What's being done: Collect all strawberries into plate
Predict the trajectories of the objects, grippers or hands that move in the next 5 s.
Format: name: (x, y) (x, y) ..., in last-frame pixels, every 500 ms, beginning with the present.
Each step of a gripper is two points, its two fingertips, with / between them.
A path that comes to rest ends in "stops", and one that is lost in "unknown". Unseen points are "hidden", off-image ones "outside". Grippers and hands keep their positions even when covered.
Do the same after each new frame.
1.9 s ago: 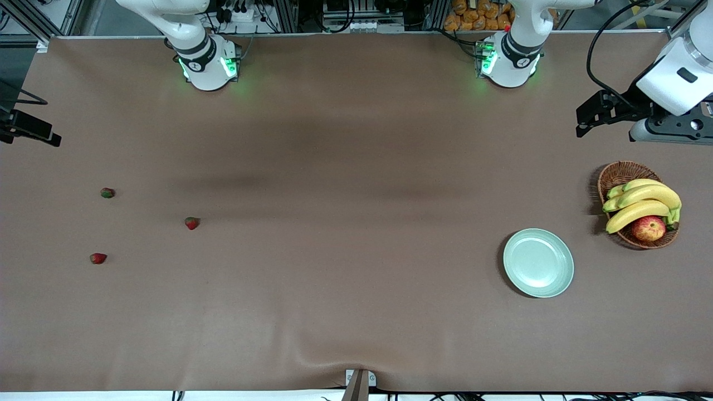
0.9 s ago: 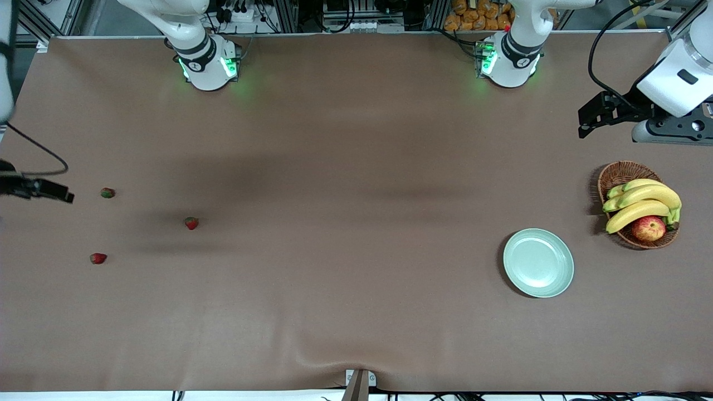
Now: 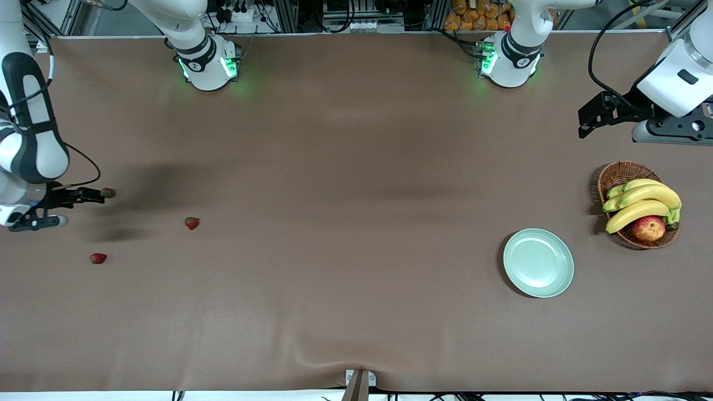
robot's left gripper: (582, 135)/(631, 138) (582, 135)/(630, 138) (582, 135)/(630, 138) (582, 135)/(630, 138) (582, 135)/(630, 138) (582, 136)/(630, 138) (582, 136)/(631, 138) (582, 136)/(631, 138) (582, 136)/(631, 138) (581, 138)/(629, 141) (573, 153)/(619, 157)
robot's right gripper: (71, 205)/(100, 200) (83, 201)/(111, 196) (88, 196)/(115, 191) (92, 192)/(117, 188) (98, 192)/(116, 189) (103, 193)/(113, 191) (93, 211)/(104, 208) (160, 220)/(170, 219) (259, 205)/(270, 205) (315, 199)/(325, 198) (320, 200)/(329, 199)

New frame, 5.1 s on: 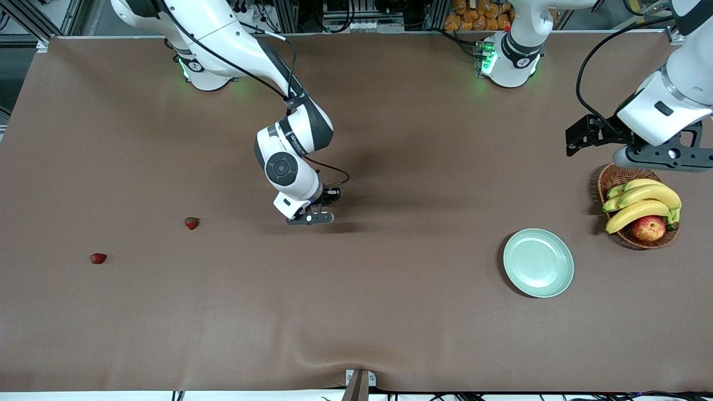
strawberry: (192, 223) (192, 223) hidden hidden hidden hidden hidden (191, 224) (182, 226) (185, 230) (218, 224)
robot's left gripper: (570, 153)/(617, 157) (521, 163)/(563, 170) (415, 177)/(453, 180) (333, 163)/(365, 161) (317, 174)/(343, 163) (313, 199)/(334, 183) (313, 212)/(330, 192) (315, 212)/(329, 192) (315, 211)/(329, 190) (317, 204)/(322, 197) (336, 230)/(341, 223)
robot's right gripper: (319, 201)/(329, 200) (291, 216)/(320, 215) (212, 229)/(241, 223) (176, 228)/(204, 225) (171, 230)/(198, 228) (173, 227)/(199, 226) (180, 222)/(199, 222) (187, 223)/(196, 222) (179, 223)/(189, 222) (177, 228)/(187, 227) (213, 221)/(224, 221)

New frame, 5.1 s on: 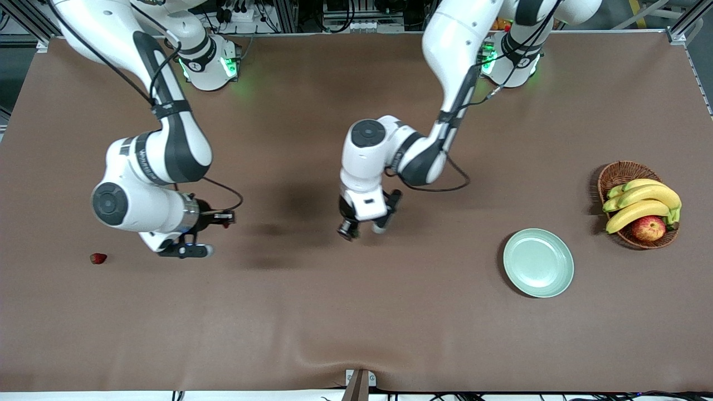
strawberry: (226, 222) (289, 214) (319, 210) stops
robot's left gripper: (348, 239)/(353, 231) (433, 274)/(435, 264) (516, 286)/(517, 274) (545, 280)/(545, 269) (536, 270)/(538, 255) (495, 269)/(507, 240) (405, 242)/(424, 218) (332, 215)/(355, 199) (317, 206)/(342, 197) (315, 208)/(341, 202) (312, 210)/(339, 204)
robot's right gripper: (224, 219)/(234, 219) (287, 211)/(297, 210) (319, 207)/(328, 206) (319, 208)/(329, 207) (318, 209)/(332, 208) (278, 226)/(306, 226) (162, 231)/(193, 236) (86, 242)/(120, 242) (76, 252)/(108, 244) (79, 263)/(111, 253) (79, 259)/(111, 250)

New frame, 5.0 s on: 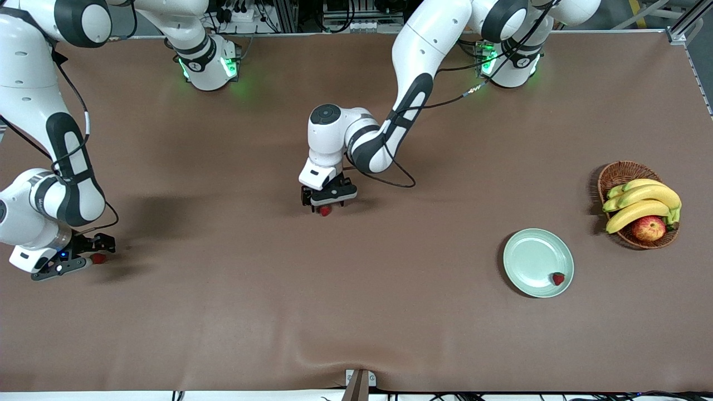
strawberry: (324, 209) (327, 212) (359, 238) (408, 274) hidden hidden hidden (534, 250) stops
strawberry: (98, 258) (100, 259) (102, 260) hidden hidden hidden hidden hidden (335, 217) stops
robot's left gripper: (312, 210)/(339, 204) (322, 211)/(332, 208) (336, 235)/(346, 231) (439, 289)/(445, 280) (526, 293)/(529, 282) (529, 267)/(531, 256) (523, 272)/(528, 248) (456, 262)/(470, 233) (391, 241)/(407, 215) (346, 239)/(356, 213) (332, 225)/(334, 201)
robot's right gripper: (80, 259)/(111, 250) (90, 261)/(111, 254) (95, 262)/(106, 258) (100, 263)/(111, 258) (139, 268)/(149, 264) (227, 255)/(238, 254) (298, 229)/(308, 229) (328, 217)/(338, 218) (308, 231)/(331, 236) (239, 222)/(269, 232) (119, 180)/(155, 186)

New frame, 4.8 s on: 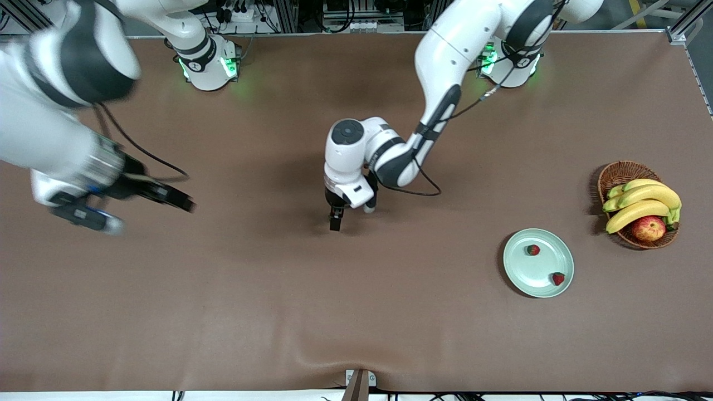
strawberry: (335, 217) (335, 217) (335, 217) hidden (334, 219) (348, 234) hidden hidden hidden (532, 269) (534, 270)
robot's left gripper: (334, 230)/(338, 205) (336, 230)/(337, 205) (332, 231)/(334, 207) (333, 232)/(334, 208) (332, 226)/(333, 214) (342, 237)/(342, 228) (440, 280)/(438, 269) (534, 297)/(531, 286) (536, 277)/(534, 266) (547, 284)/(546, 254) (574, 276)/(584, 244)
robot's right gripper: (161, 198)/(194, 208) (45, 167)/(86, 168) (2, 164)/(46, 164) (19, 155)/(63, 153) (19, 156)/(63, 153) (17, 156)/(62, 153) (14, 156)/(60, 153) (13, 156)/(59, 154) (15, 155)/(60, 155) (21, 155)/(66, 155) (27, 154)/(71, 153)

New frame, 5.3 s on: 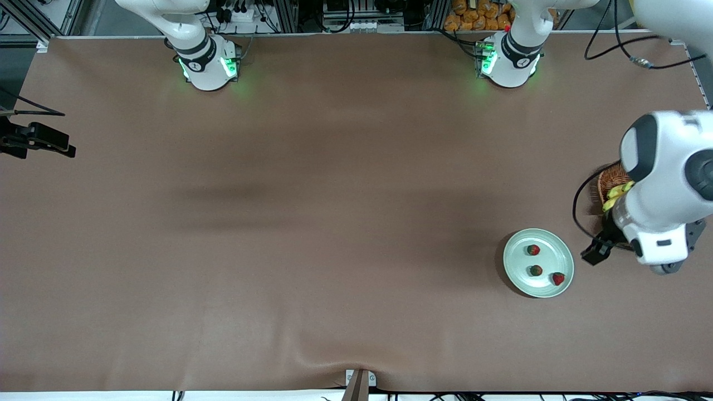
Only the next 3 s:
robot's left gripper: (587, 255)/(606, 225) (576, 203)/(610, 181) (583, 144)/(629, 141) (597, 133)/(645, 135) (595, 129)/(642, 133) (589, 134)/(637, 139) (588, 134)/(637, 140)

